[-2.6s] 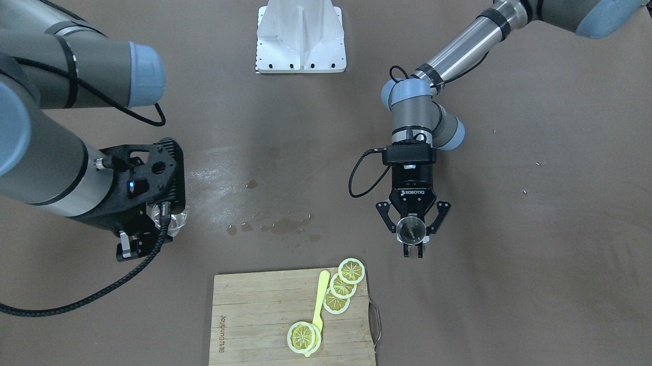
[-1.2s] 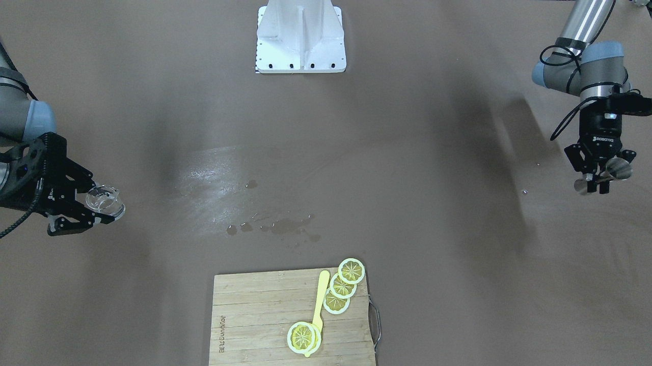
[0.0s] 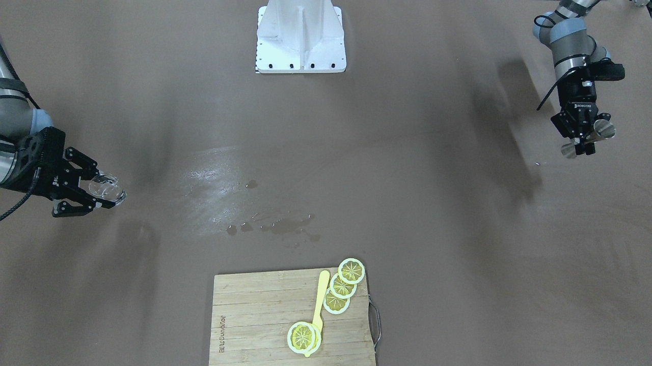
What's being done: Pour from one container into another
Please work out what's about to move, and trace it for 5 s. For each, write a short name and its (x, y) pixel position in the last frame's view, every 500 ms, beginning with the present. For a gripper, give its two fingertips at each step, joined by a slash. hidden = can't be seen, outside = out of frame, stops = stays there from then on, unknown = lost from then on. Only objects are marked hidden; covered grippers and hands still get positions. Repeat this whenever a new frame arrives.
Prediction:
small clear glass cup: (107, 189) (119, 190) (131, 192) (142, 194) (148, 193) (145, 187) (143, 183) stops
steel jigger: (590, 138) (581, 124) (573, 127) (565, 131) (559, 133) stops
robot's left gripper: (591, 156)/(583, 156) (582, 141)/(575, 141) (575, 143)/(568, 143) (570, 146)/(563, 146) (561, 149)/(553, 150) (561, 149)/(551, 150) (572, 143)/(540, 147) (576, 138)/(544, 141) (582, 131)/(549, 133) (594, 125)/(560, 127) (597, 116)/(561, 119)
robot's right gripper: (117, 185)/(116, 205) (130, 186)/(128, 205) (146, 190)/(143, 208) (153, 190)/(150, 207) (155, 188)/(153, 206) (152, 181)/(149, 199) (149, 179)/(147, 196) (148, 178)/(146, 195) (152, 175)/(149, 195) (150, 166)/(146, 199) (156, 162)/(152, 196)

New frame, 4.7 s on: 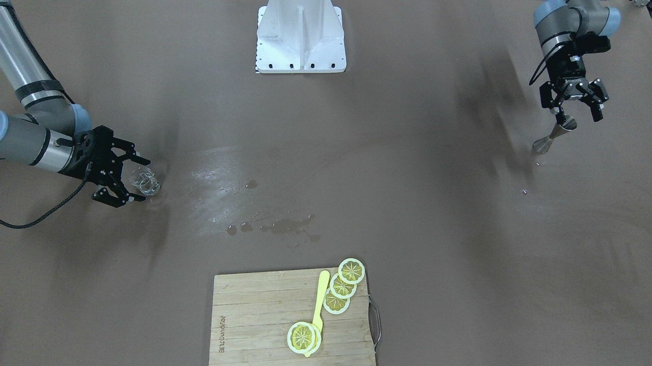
robot's left gripper: (598, 122)/(564, 124) (592, 113)/(556, 116) (554, 114)/(515, 118) (518, 122)/(478, 126) (526, 153)/(483, 154) (559, 198)/(514, 197) (629, 210)/(588, 213) outside outside outside outside
robot's right gripper: (152, 165)/(147, 199) (159, 159)/(155, 194) (152, 169)/(138, 207) (120, 211)/(84, 252) (48, 238)/outside outside outside outside outside outside outside

